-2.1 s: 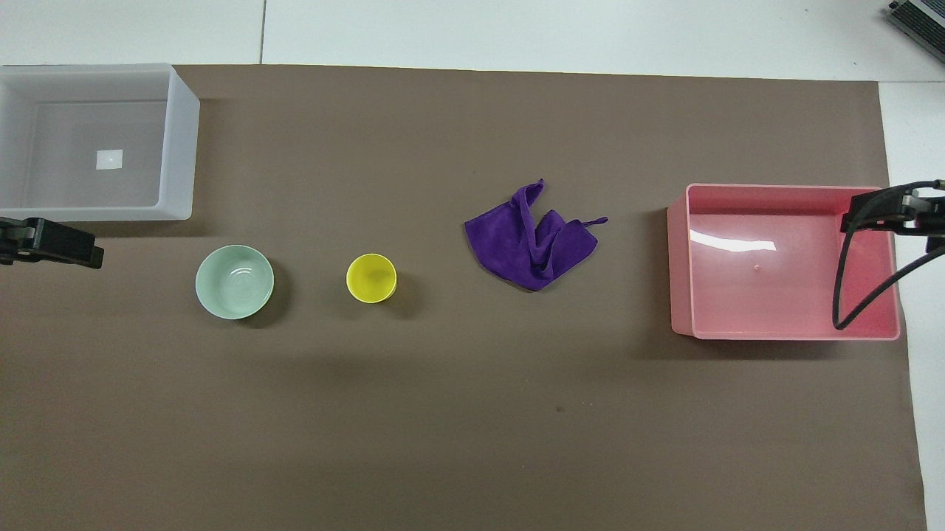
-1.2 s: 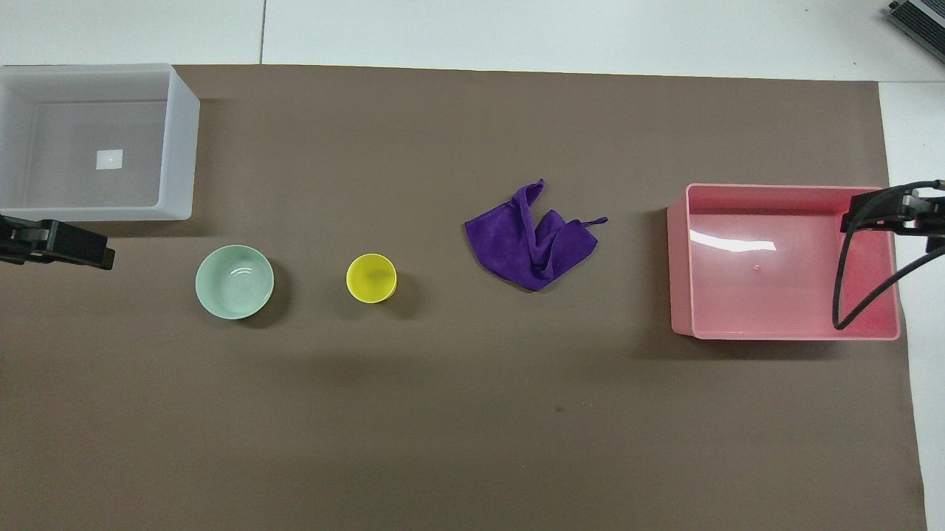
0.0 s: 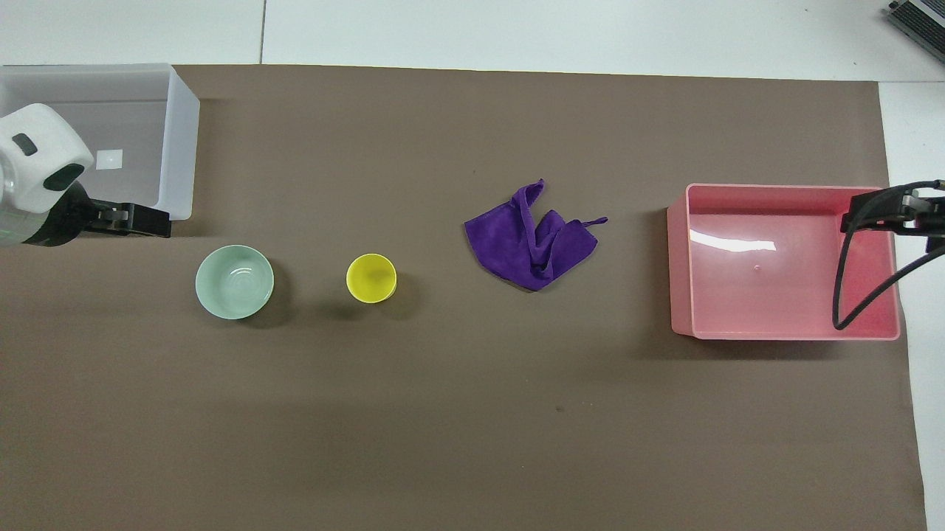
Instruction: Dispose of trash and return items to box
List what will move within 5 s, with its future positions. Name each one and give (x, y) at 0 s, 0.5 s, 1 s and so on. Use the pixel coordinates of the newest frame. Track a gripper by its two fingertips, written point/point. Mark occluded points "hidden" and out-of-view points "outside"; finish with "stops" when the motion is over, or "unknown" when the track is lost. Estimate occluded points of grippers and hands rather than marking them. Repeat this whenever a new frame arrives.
pale green bowl: (235, 282) (235, 282) (235, 282) (235, 282) (237, 279) (213, 249) (176, 208) (102, 148) (76, 124) (81, 128) (84, 132)
purple cloth: (530, 242) (530, 242) (530, 242) (530, 242) (530, 242) (530, 242) (529, 242) (558, 234) (648, 230) (747, 238) (785, 255)
robot's left gripper: (164, 227)/(95, 223) (208, 236)/(149, 231) (221, 252)/(167, 247) (217, 273)/(188, 269) (203, 270)/(202, 270) (153, 221)/(151, 221) (84, 167)/(82, 167) (28, 135)/(26, 135) (41, 129)/(40, 129) (44, 129)/(42, 129) (49, 132)/(48, 132)
robot's right gripper: (928, 242)/(848, 223) (894, 244)/(816, 229) (775, 210)/(708, 201) (629, 200)/(574, 190) (565, 224)/(513, 220) (565, 236)/(515, 232) (550, 237)/(535, 236) (570, 228)/(566, 227) (675, 226)/(671, 225) (786, 226)/(781, 225) (822, 250)/(818, 250)

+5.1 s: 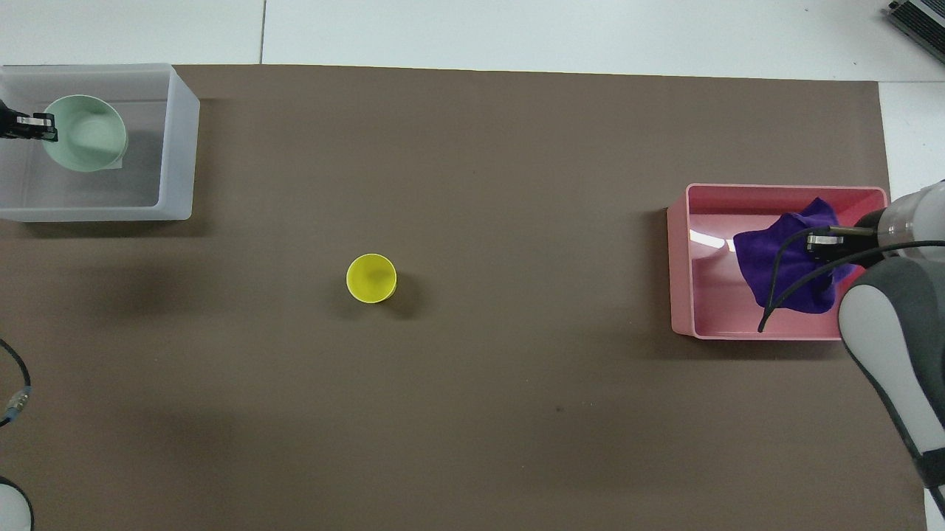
yellow cup: (372, 279) (372, 279) (372, 279) (372, 279) (372, 279) (372, 279) (372, 279) (362, 274) (289, 239) (190, 190) (97, 149)
purple cloth: (791, 258) (779, 268) (760, 282) (752, 286) stops
robot's left gripper: (46, 133)/(44, 133) (55, 148)/(51, 148) (51, 127)/(7, 124) (156, 162)/(104, 152) (288, 223)/(238, 212) (353, 258)/(311, 248) (368, 283)/(338, 277) (345, 271)/(343, 270) (236, 221)/(234, 221) (110, 164)/(108, 164) (9, 125)/(7, 125)
robot's right gripper: (816, 255)/(812, 255) (788, 277)/(784, 277) (785, 278)/(769, 274) (836, 251)/(774, 240) (886, 235)/(812, 225) (934, 242)/(849, 231) (927, 247)/(842, 240) (920, 249)/(836, 244) (915, 253)/(832, 246) (907, 256)/(825, 248) (906, 256)/(824, 248)

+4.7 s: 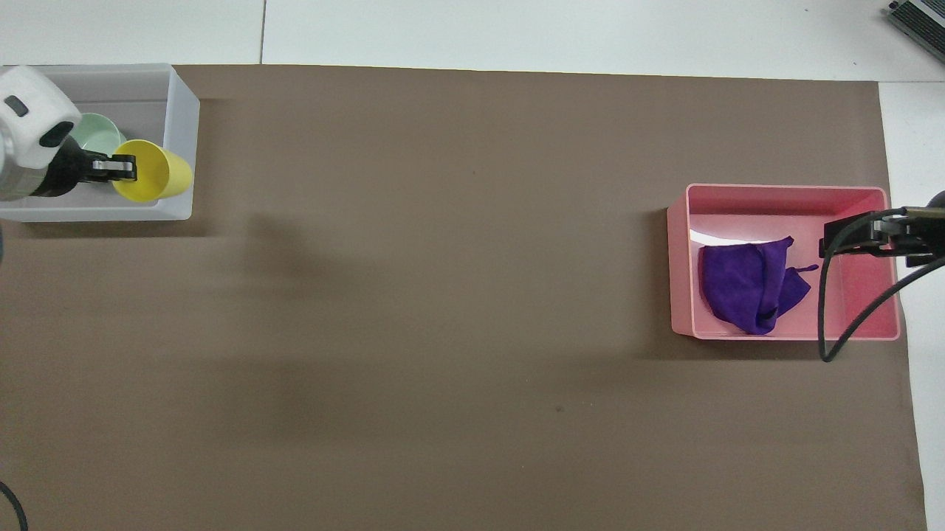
yellow cup: (151, 171) (53, 132) (45, 124) (63, 140) (64, 144) (73, 147) (75, 151) (74, 152) hidden (74, 149) (74, 149)
robot's left gripper: (55, 143)/(53, 143) (1, 121)/outside (29, 127)/(27, 127) (40, 143)/(38, 143) (51, 148)/(49, 148) (60, 148)/(25, 148) (69, 127)/(8, 124) (109, 137)/(39, 123) (183, 193)/(106, 178) (174, 228)/(94, 216) (149, 234)/(67, 223)
robot's right gripper: (906, 256)/(825, 248) (905, 256)/(824, 248) (904, 257)/(823, 249) (907, 259)/(826, 250) (912, 260)/(831, 251) (913, 269)/(831, 260) (911, 281)/(829, 271) stops

